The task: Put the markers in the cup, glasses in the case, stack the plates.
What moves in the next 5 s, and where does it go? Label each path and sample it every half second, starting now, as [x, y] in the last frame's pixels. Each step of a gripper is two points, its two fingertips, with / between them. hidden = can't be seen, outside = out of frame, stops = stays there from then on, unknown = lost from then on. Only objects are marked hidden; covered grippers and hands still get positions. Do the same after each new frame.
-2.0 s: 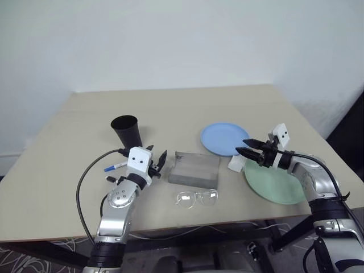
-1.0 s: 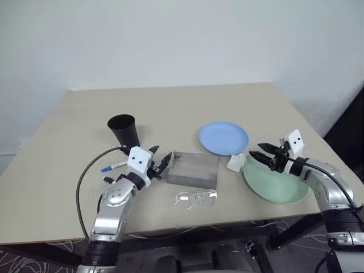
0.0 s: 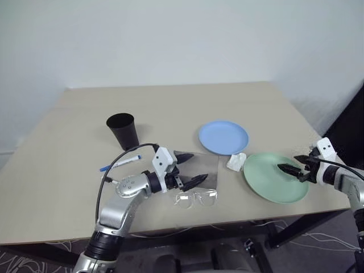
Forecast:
green plate: [277, 177] [277, 177] [277, 177] [272, 174] [257, 158] [238, 134] [225, 135] [220, 135] stops
crumpled white tissue: [237, 163] [237, 163] [237, 163] [234, 161] [231, 161] [230, 162] [233, 162] [233, 162] [233, 161] [234, 151] [229, 124]
black-capped marker: [117, 184] [117, 184] [117, 184] [116, 184] [113, 186] stops
blue-capped marker: [121, 163] [121, 163] [121, 163] [119, 164] [116, 166] stops
left gripper: [194, 155]/[208, 175] [200, 160]/[213, 181] [200, 161]/[213, 182] [201, 163]/[213, 184] [201, 162]/[213, 184] [200, 162]/[213, 183] [200, 161]/[212, 181] [197, 160]/[210, 181] [195, 159]/[208, 179] stops
right gripper: [277, 165]/[293, 157] [283, 164]/[300, 161] [289, 165]/[292, 166] [287, 162]/[290, 164] [272, 144]/[275, 146] [255, 121]/[258, 124] [246, 121]/[249, 125] [240, 134]/[244, 135] [232, 160]/[237, 153] [232, 154]/[235, 152] [227, 126]/[230, 123]

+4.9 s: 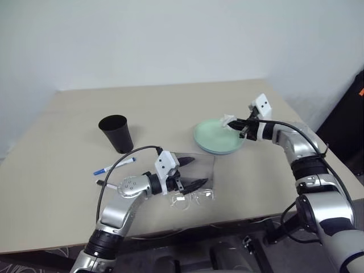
crumpled white tissue: [229, 122] [229, 130] [230, 131] [233, 132] stops
left gripper: [195, 159]/[208, 180] [190, 159]/[203, 181] [190, 158]/[201, 179] [191, 161]/[200, 184] [196, 176]/[197, 200] [200, 186]/[199, 202] [201, 190]/[201, 199] [199, 182]/[199, 195] [201, 178]/[199, 196] [198, 190]/[194, 208] [198, 194]/[195, 207]
right gripper: [227, 124]/[230, 122] [226, 132]/[230, 129] [223, 137]/[232, 129] [221, 139]/[233, 126] [220, 144]/[230, 128] [219, 160]/[225, 141] [218, 163]/[224, 143] stops

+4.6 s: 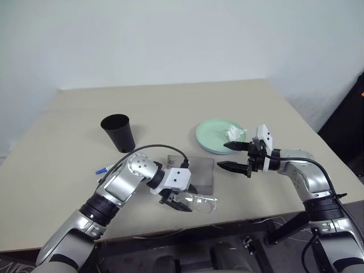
clear glasses: [196, 202] [195, 202] [195, 202] [195, 202] [195, 202] [195, 202] [197, 202] [198, 198] [194, 165] [191, 176] [191, 176]
left gripper: [197, 193]/[192, 211] [198, 194]/[195, 206] [200, 195]/[198, 201] [200, 193]/[199, 198] [200, 192]/[197, 202] [200, 192]/[197, 203] [199, 196]/[198, 199] [200, 189]/[200, 193] [197, 158]/[196, 162] [191, 168]/[189, 171] [192, 169]/[189, 173]
right gripper: [217, 163]/[223, 144] [216, 164]/[223, 145] [216, 164]/[223, 145] [215, 164]/[222, 146] [215, 165]/[222, 146] [214, 165]/[222, 147] [214, 165]/[221, 147] [215, 166]/[221, 147] [222, 161]/[228, 142] [225, 160]/[232, 142] [225, 161]/[233, 143]

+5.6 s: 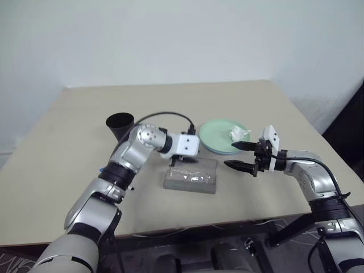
black-capped marker: [118, 184] [120, 182] [122, 181] [122, 181] [122, 181] [122, 181] [123, 181] [126, 179] [142, 120] [113, 87] [122, 103]
left gripper: [200, 152]/[198, 162] [193, 140]/[190, 142] [190, 162]/[189, 165] [178, 173]/[178, 176] [144, 169]/[140, 179] [133, 170]/[122, 190] [135, 176]/[125, 190] [134, 177]/[131, 181] [148, 114]/[149, 118] [111, 78]/[117, 79] [120, 93]/[126, 94]
right gripper: [224, 162]/[231, 144] [220, 168]/[225, 149] [220, 166]/[226, 147] [218, 165]/[224, 146] [213, 168]/[219, 148] [211, 169]/[217, 150] [211, 170]/[218, 151] [212, 170]/[218, 151] [211, 169]/[218, 150] stops

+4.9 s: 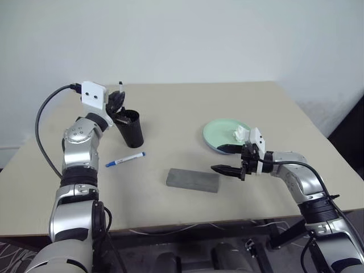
black-capped marker: [121, 100] [127, 118] hidden hidden hidden hidden hidden hidden hidden hidden hidden
blue-capped marker: [125, 159] [125, 159] [125, 159] [122, 161] [122, 161] [122, 161] [126, 157] [133, 152] [139, 147] [138, 82] [118, 92]
left gripper: [119, 91]/[125, 92] [123, 101]/[131, 104] [122, 96]/[140, 104] [134, 118]/[142, 132] [127, 141]/[131, 158] [123, 151]/[126, 165] [126, 150]/[129, 162] [132, 147]/[135, 156] [138, 145]/[140, 150] [134, 84]/[142, 86] [114, 92]/[122, 93]
right gripper: [210, 167]/[217, 148] [210, 167]/[217, 147] [210, 166]/[217, 147] [209, 165]/[216, 146] [209, 161]/[216, 141] [210, 161]/[216, 141] [210, 161]/[216, 141] [210, 161]/[216, 141] [210, 161]/[217, 142] [208, 160]/[214, 140] [205, 156]/[212, 135]

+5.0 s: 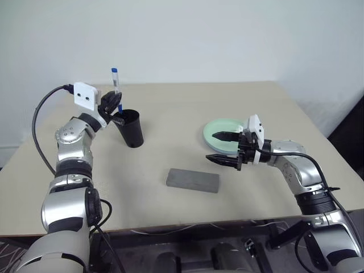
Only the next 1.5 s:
blue-capped marker: [118, 92] [123, 104] [127, 116] [128, 121]
left gripper: [114, 92]/[122, 93] [119, 95]/[128, 98] [121, 93]/[134, 99] [127, 90]/[140, 98]

